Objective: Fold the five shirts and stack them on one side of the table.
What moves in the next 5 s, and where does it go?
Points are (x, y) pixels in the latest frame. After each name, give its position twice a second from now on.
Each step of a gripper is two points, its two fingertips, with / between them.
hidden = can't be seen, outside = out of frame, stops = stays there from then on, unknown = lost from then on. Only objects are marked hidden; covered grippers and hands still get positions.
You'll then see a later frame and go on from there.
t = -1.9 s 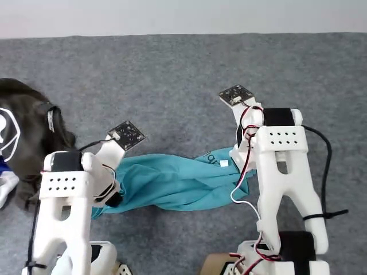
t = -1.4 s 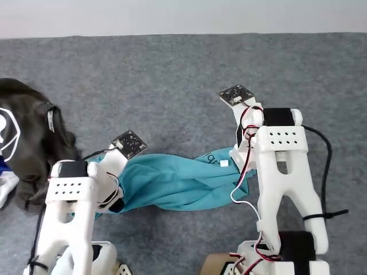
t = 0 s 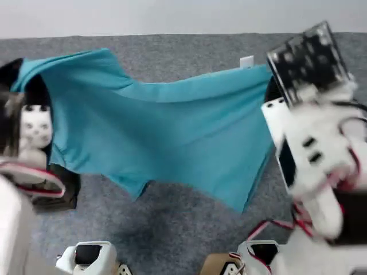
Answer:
teal T-shirt: (155, 129) (169, 138) (173, 171) (169, 188) (179, 169) (181, 155) (183, 140) (184, 125) (185, 128) (183, 143) (182, 158)
left gripper: (22, 60)/(34, 74) (4, 89)/(7, 97) (0, 151)/(2, 159) (11, 143)/(19, 148) (60, 99)/(68, 102) (82, 77)/(89, 80) (100, 58)/(107, 60) (108, 48)/(114, 50) (106, 59)/(111, 61) (100, 97)/(105, 100) (97, 151)/(101, 155)
right gripper: (274, 74)/(284, 70) (329, 68)/(340, 64) (347, 103)/(359, 102) (316, 134)/(328, 132) (292, 115)/(300, 113) (281, 95)/(289, 93) (271, 76)/(278, 74) (264, 61)/(269, 59) (264, 69)/(270, 67) (268, 104)/(273, 102) (275, 134)/(280, 133)

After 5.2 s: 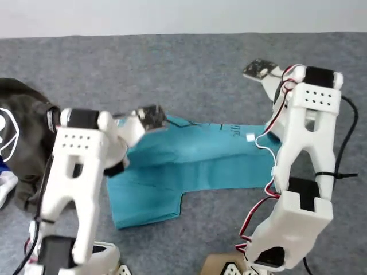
left gripper: (96, 174)/(100, 178) (99, 195)/(104, 202) (101, 192)/(109, 207) (97, 178)/(107, 188) (98, 165)/(111, 171) (106, 159)/(119, 166) (108, 156)/(121, 163) (108, 156)/(121, 163) (108, 156)/(121, 163) (108, 154)/(120, 162) (108, 152)/(119, 159)
right gripper: (278, 146)/(283, 144) (277, 151)/(284, 149) (280, 152)/(292, 148) (271, 143)/(284, 138) (260, 138)/(273, 133) (257, 138)/(270, 132) (264, 133)/(275, 127) (262, 142)/(273, 136) (263, 131)/(274, 126) (258, 134)/(269, 130) (251, 141)/(263, 138)

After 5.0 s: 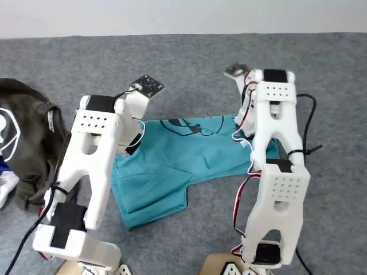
left gripper: (108, 152)/(119, 159) (106, 155)/(118, 162) (114, 164)/(126, 171) (119, 171)/(130, 180) (120, 172)/(131, 182) (120, 172)/(131, 182) (120, 172)/(131, 182) (120, 172)/(131, 182) (120, 172)/(131, 182) (120, 172)/(131, 182) (109, 168)/(120, 176)
right gripper: (251, 141)/(263, 138) (279, 155)/(290, 154) (263, 128)/(274, 123) (258, 130)/(269, 124) (261, 124)/(272, 119) (261, 121)/(272, 116) (242, 132)/(254, 128) (243, 129)/(255, 125) (249, 122)/(260, 118) (255, 115)/(266, 110) (254, 113)/(265, 108)

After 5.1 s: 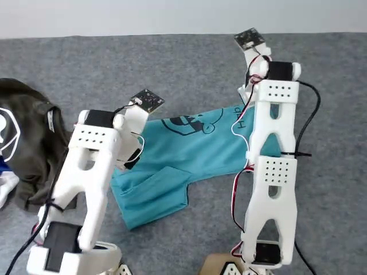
left gripper: (106, 167)/(117, 174) (74, 191)/(87, 198) outside outside outside outside outside outside outside outside outside
right gripper: (254, 112)/(265, 108) (260, 138)/(271, 135) (259, 149)/(271, 145) (254, 149)/(265, 144) (207, 164)/(216, 157) (175, 178)/(182, 169) (166, 182)/(172, 173) (163, 180)/(168, 174) (166, 168)/(170, 165) (177, 156)/(181, 153) (192, 154)/(198, 149)

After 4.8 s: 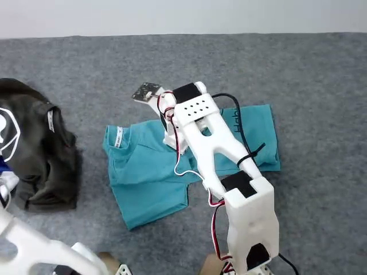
right gripper: (183, 155)/(188, 151) (208, 153)/(217, 148) (257, 155)/(267, 153) (269, 159)/(278, 158) (266, 164)/(275, 163) (255, 157)/(264, 155) (218, 171)/(226, 165) (194, 214)/(198, 204) (177, 215)/(179, 204) (173, 206)/(175, 199) (173, 190)/(175, 184)

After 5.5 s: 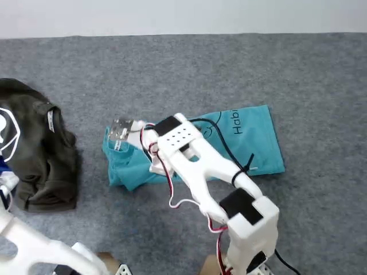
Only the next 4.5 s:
right gripper: (173, 173)/(175, 169) (166, 168)/(169, 163) (159, 163)/(164, 157) (149, 187)/(156, 181) (153, 173)/(160, 167) (168, 167)/(176, 162) (188, 161)/(196, 156) (226, 140)/(235, 137) (243, 137)/(253, 136) (242, 140)/(252, 139)

